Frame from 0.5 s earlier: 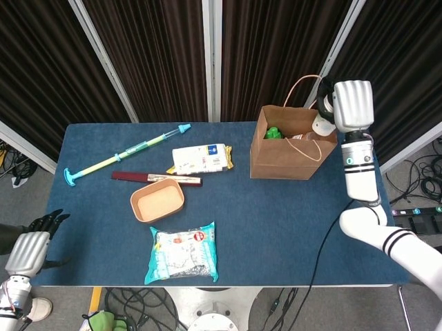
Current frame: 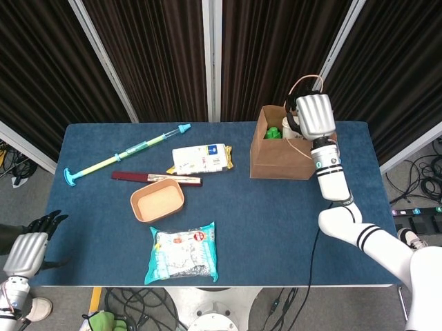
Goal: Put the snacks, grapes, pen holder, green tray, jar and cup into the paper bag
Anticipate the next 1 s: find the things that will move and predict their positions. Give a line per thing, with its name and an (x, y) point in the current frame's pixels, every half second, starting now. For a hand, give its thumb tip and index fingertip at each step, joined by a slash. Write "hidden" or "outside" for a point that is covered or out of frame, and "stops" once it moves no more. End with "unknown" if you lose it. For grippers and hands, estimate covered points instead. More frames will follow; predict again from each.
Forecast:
left hand: (66, 263)/(68, 216) (64, 263)/(66, 215) (64, 255)/(64, 208)
right hand: (298, 132)/(288, 109) (289, 131)/(300, 81) (349, 192)/(349, 161)

